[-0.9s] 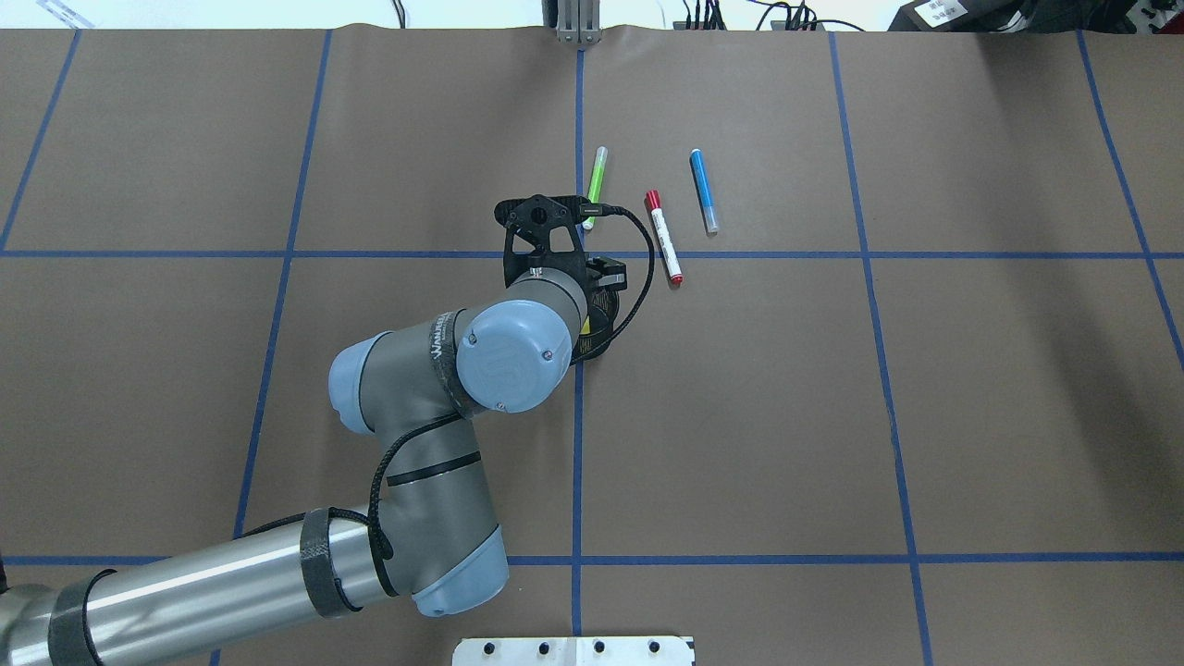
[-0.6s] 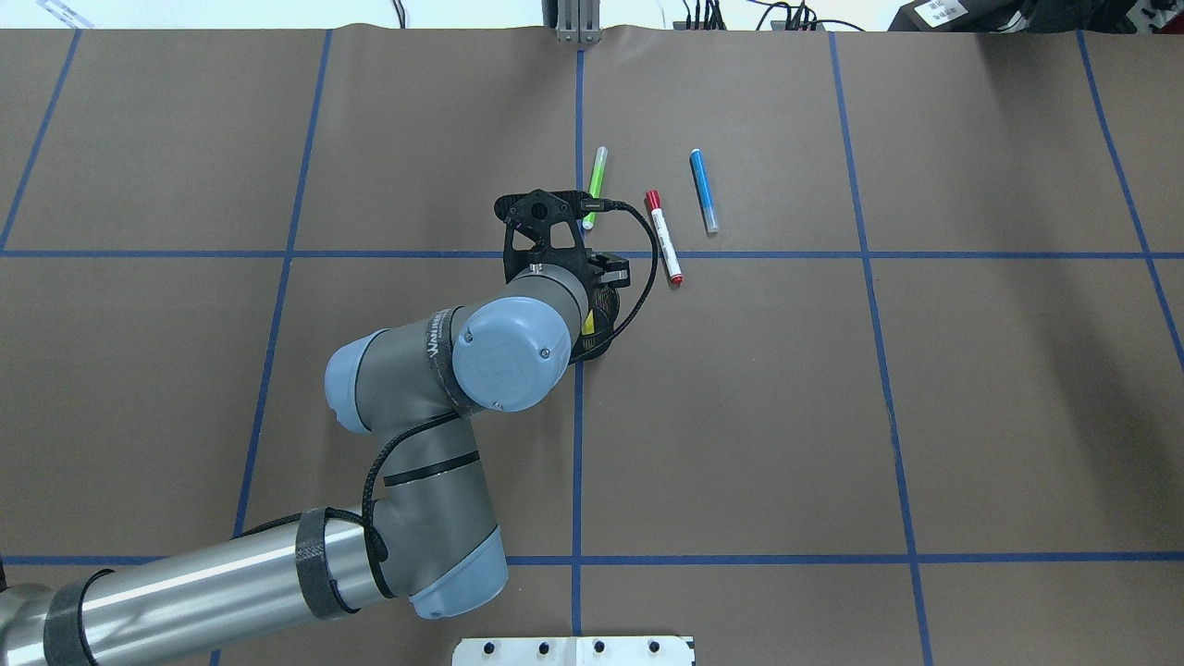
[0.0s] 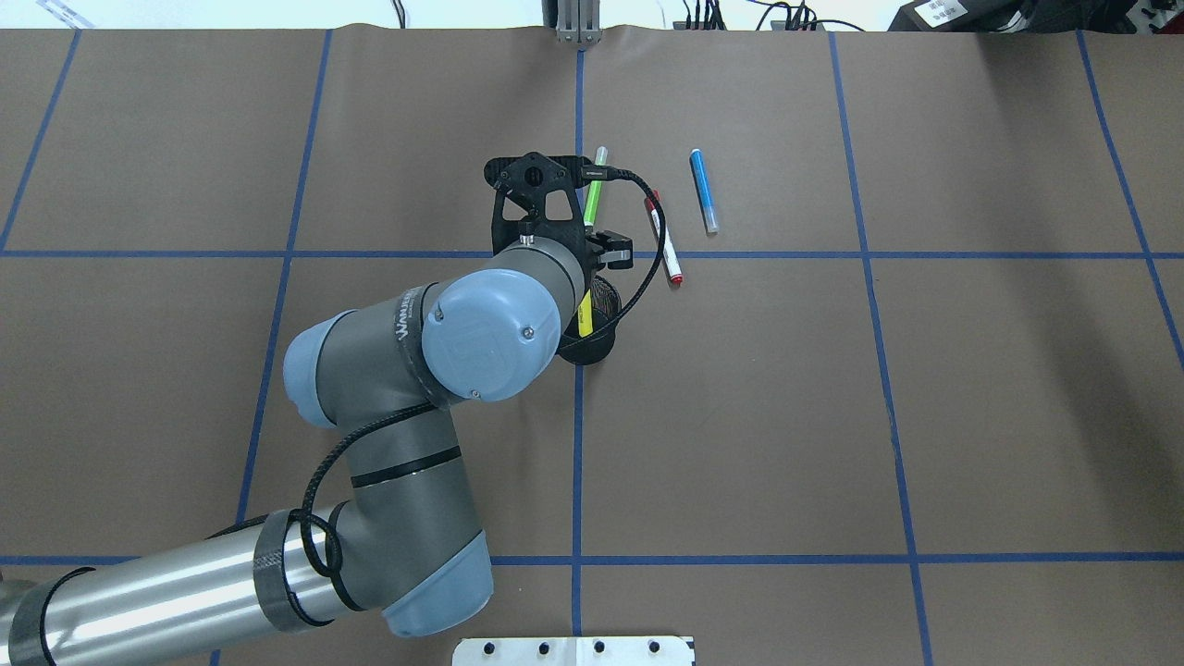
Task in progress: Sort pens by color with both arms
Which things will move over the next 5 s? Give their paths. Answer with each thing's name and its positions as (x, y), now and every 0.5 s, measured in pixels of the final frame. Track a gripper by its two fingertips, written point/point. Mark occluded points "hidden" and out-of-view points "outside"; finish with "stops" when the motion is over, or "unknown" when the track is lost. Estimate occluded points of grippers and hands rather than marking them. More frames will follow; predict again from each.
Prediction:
yellow highlighter pen: (583, 285) (561, 251) (525, 244) (524, 211) (525, 180) (525, 165) (533, 161) (544, 166) (548, 192) (551, 192) (565, 197)
robot's left gripper: (575, 233)/(589, 233) (550, 184)/(564, 184) (519, 180)/(533, 179) (515, 175)/(528, 175) (519, 142)/(531, 141) (510, 128)/(522, 127) (523, 121)/(535, 119) (532, 119)/(544, 116) (534, 143)/(545, 141) (529, 145)/(546, 142) (501, 129)/(565, 121)

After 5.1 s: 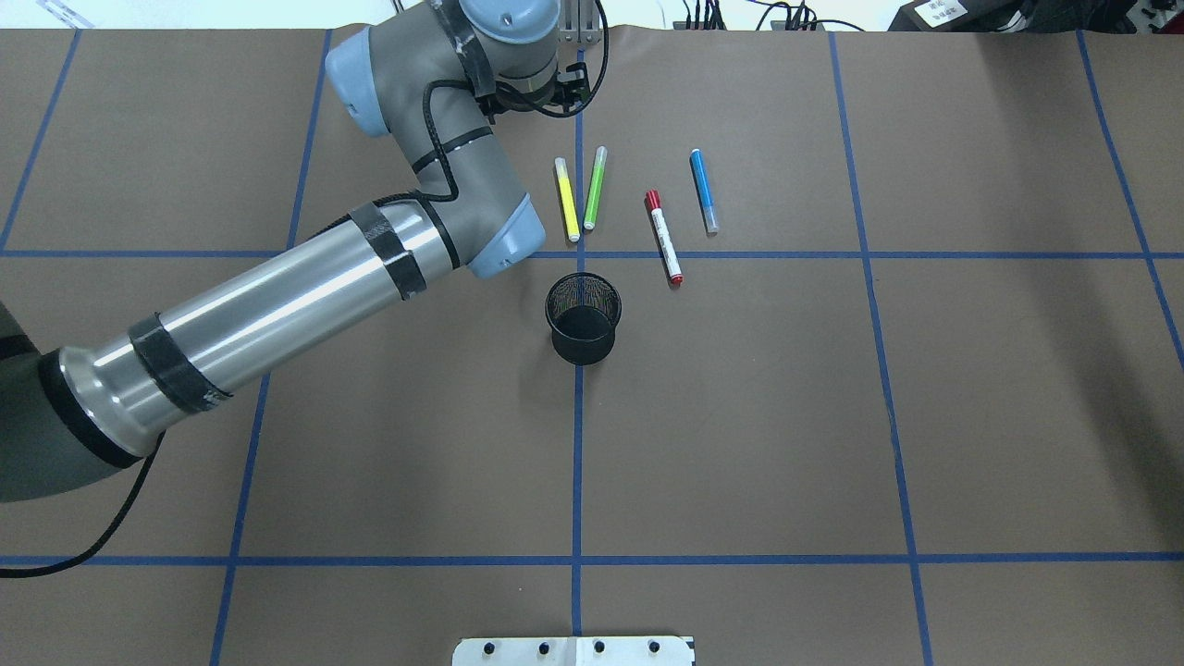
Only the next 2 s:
robot's left gripper: (494, 118)/(561, 110) (395, 54)/(467, 51) (194, 2)/(272, 5) outside/(41, 8) outside

